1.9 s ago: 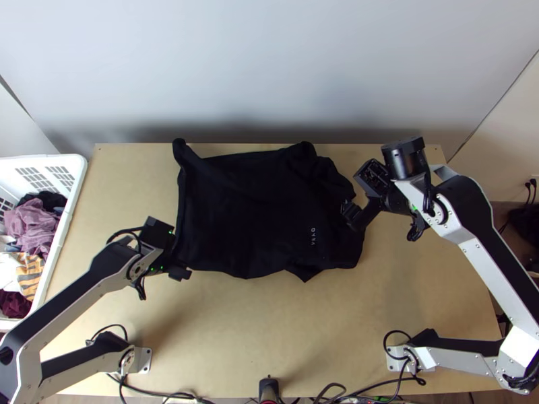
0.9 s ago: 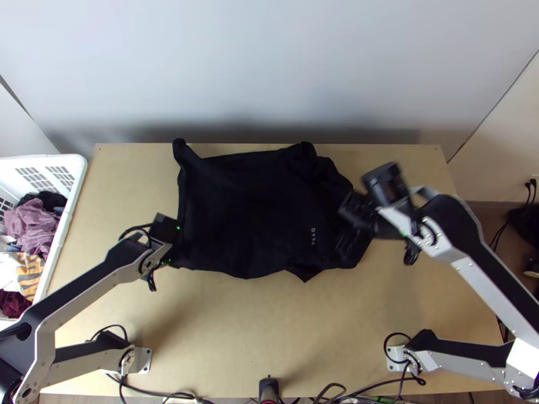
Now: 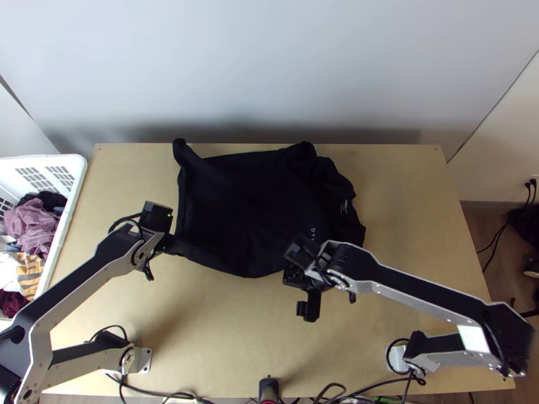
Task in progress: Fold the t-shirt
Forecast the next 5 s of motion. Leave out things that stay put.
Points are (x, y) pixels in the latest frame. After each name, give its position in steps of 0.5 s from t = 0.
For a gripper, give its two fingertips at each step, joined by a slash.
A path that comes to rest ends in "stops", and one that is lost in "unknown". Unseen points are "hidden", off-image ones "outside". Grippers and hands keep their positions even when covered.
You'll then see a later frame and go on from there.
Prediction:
black t-shirt: (266, 211) (266, 211) (266, 210) (266, 207) (266, 203) (267, 198) (269, 201) (271, 206) (274, 213) stops
robot's left gripper: (166, 241)/(166, 241) (166, 240)/(166, 240) (167, 239)/(167, 239) (166, 237)/(166, 237) (151, 220)/(151, 220) (150, 219)/(150, 219) (169, 233)/(175, 235) (159, 242)/(182, 250) (184, 266)/(205, 279) (201, 288)/(219, 304) (207, 289)/(223, 303)
robot's right gripper: (296, 307)/(300, 273) (297, 292)/(303, 262) (297, 269)/(300, 260) (304, 253)/(304, 253) (344, 222)/(344, 222) (373, 216)/(374, 216) (384, 228)/(384, 228) (390, 228)/(390, 228) stops

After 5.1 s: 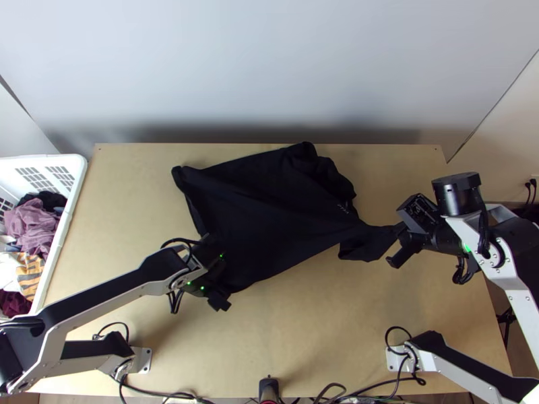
black t-shirt: (275, 213) (276, 211) (285, 205) (301, 201) (292, 185) (283, 208) (291, 248) (291, 271) (294, 249) (280, 241) (273, 235)
robot's left gripper: (208, 290)/(223, 303) (216, 285)/(216, 285) (191, 244)/(191, 244) (154, 178)/(154, 178) (56, 109)/(56, 109) (8, 139)/(8, 139) outside (55, 206)/(55, 206) (141, 202)/(141, 202) (153, 183)/(153, 183) (164, 172)/(164, 172)
robot's right gripper: (393, 229)/(394, 228) (394, 229)/(394, 228) (411, 209)/(411, 209) (453, 176)/(453, 176) outside outside outside outside (469, 178)/(469, 178) (402, 169)/(402, 169) (377, 151)/(377, 151)

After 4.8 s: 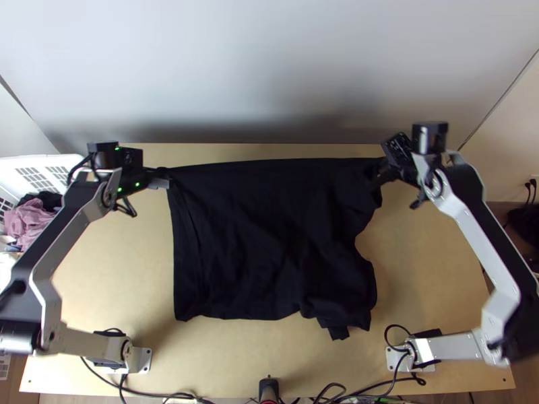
black t-shirt: (273, 237) (272, 231) (272, 226) (272, 224) (273, 224) (272, 230) (272, 238) (273, 245) stops
robot's left gripper: (159, 174)/(159, 174) (170, 169)/(170, 169) (180, 157)/(180, 157) (183, 157)/(183, 157) (177, 153)/(177, 153) (176, 173)/(176, 173) (178, 189)/(178, 189) (179, 205)/(179, 205) (181, 223)/(194, 225) (176, 228)/(198, 234) (161, 267)/(183, 275)
robot's right gripper: (385, 156)/(385, 156) (369, 146)/(369, 146) (361, 139)/(361, 139) (359, 135)/(359, 135) (356, 135)/(356, 135) (359, 147)/(359, 147) (362, 167)/(362, 167) (352, 202)/(352, 201) (342, 230)/(355, 220) (350, 228)/(375, 210) (361, 235)/(387, 217)

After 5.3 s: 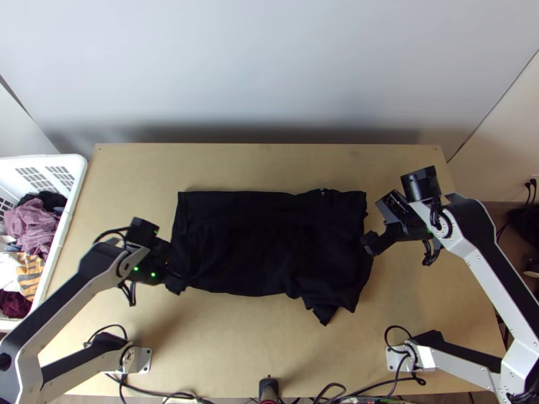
black t-shirt: (273, 246) (273, 246) (273, 246) (273, 246) (273, 245) (273, 245) (272, 244) (272, 242) (271, 240) (270, 236) (269, 230)
robot's left gripper: (166, 278)/(187, 288) (183, 279)/(187, 281) (179, 269)/(179, 269) (172, 260)/(172, 260) (172, 254)/(172, 254) (171, 255)/(171, 255) (172, 256)/(172, 256) (172, 256)/(172, 256) (172, 253)/(172, 253) (165, 254)/(165, 254) (159, 255)/(159, 255)
robot's right gripper: (359, 241)/(385, 221) (358, 248)/(383, 227) (346, 276)/(365, 249) (339, 331)/(345, 296) (343, 363)/(342, 327) (323, 350)/(324, 317) (317, 320)/(323, 292) (317, 290)/(317, 290) (330, 268)/(330, 268) (357, 254)/(357, 254) (368, 239)/(368, 239)

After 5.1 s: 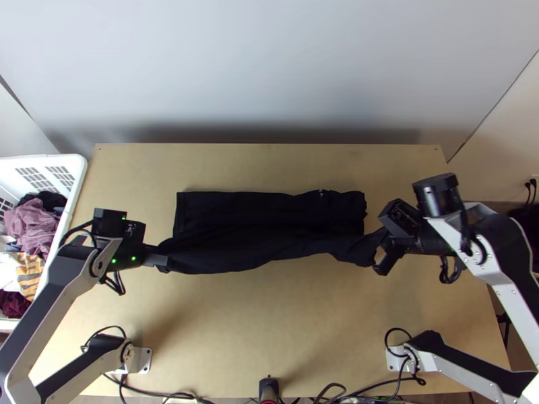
black t-shirt: (269, 229) (269, 231) (269, 233) (269, 234) (269, 234) (269, 231) (271, 227) (273, 224) (275, 221) stops
robot's left gripper: (158, 255)/(158, 255) (155, 261)/(166, 264) (169, 284)/(185, 290) (167, 291)/(183, 297) (176, 297)/(180, 299) (173, 286)/(173, 286) (155, 258)/(155, 258) (152, 220)/(152, 220) (157, 195)/(157, 195) (164, 191)/(164, 191) (172, 196)/(172, 196)
robot's right gripper: (371, 237)/(371, 237) (376, 238)/(376, 238) (373, 241)/(373, 241) (373, 240)/(374, 240) (375, 238)/(375, 238) (378, 233)/(378, 233) (380, 225)/(380, 225) (374, 211)/(374, 211) (370, 191)/(370, 191) (365, 183)/(365, 183) (362, 188)/(362, 188)

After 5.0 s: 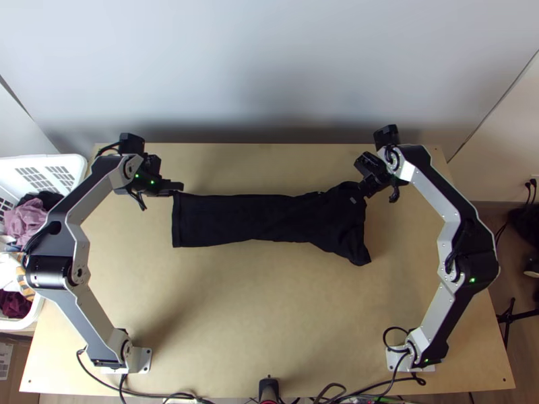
robot's left gripper: (172, 196)/(172, 196) (176, 198)/(177, 198) (170, 192)/(186, 194) (163, 221)/(181, 224) (171, 227)/(189, 229) (185, 221)/(202, 224) (176, 220)/(193, 223) (168, 215)/(185, 217) (181, 211)/(199, 214) (181, 219)/(199, 222) (191, 224)/(194, 225)
robot's right gripper: (362, 188)/(362, 188) (359, 189)/(360, 187) (349, 184)/(371, 167) (351, 186)/(377, 165) (330, 225)/(351, 200) (306, 240)/(322, 217) (330, 238)/(347, 219) (340, 230)/(358, 212) (331, 220)/(350, 199) (330, 216)/(351, 195) (329, 216)/(349, 195)

